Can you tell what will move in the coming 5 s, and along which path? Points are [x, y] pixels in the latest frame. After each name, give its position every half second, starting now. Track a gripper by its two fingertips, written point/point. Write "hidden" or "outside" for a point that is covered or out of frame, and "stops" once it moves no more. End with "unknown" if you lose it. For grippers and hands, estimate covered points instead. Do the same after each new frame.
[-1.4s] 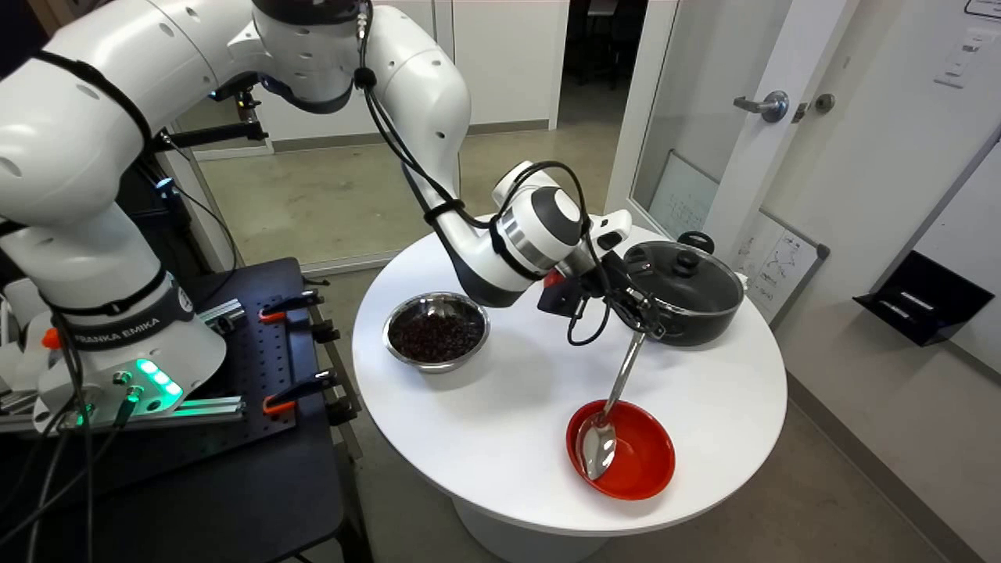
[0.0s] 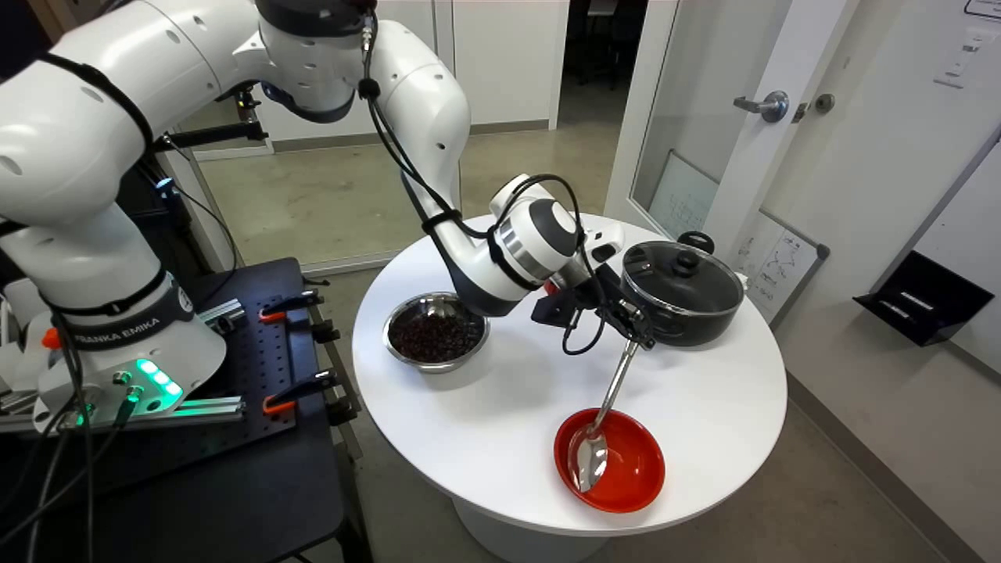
gripper: [647, 345]/[646, 344] [645, 344]/[644, 344] [642, 343]/[641, 343] [640, 344]/[639, 344] [635, 347]/[634, 346] [633, 347]/[632, 346] [633, 346]/[632, 346] [635, 346]/[634, 346] [635, 346]/[634, 346] [637, 348]/[625, 347] [639, 347]/[618, 345]

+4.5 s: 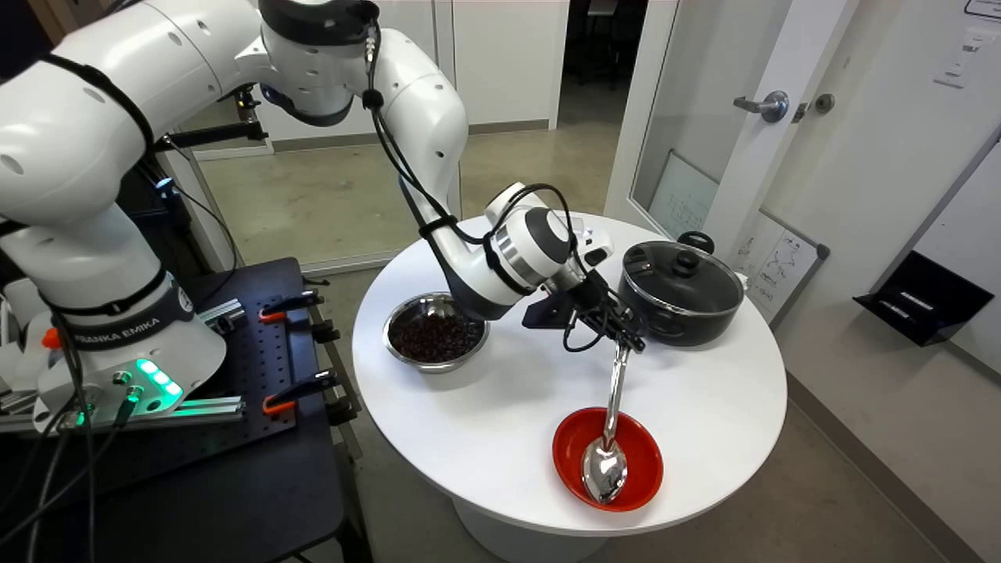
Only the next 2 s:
gripper: [637, 348]/[626, 347] [640, 347]/[619, 346] [636, 324]/[602, 322] [576, 293]/[540, 288] [495, 281]/[461, 268]

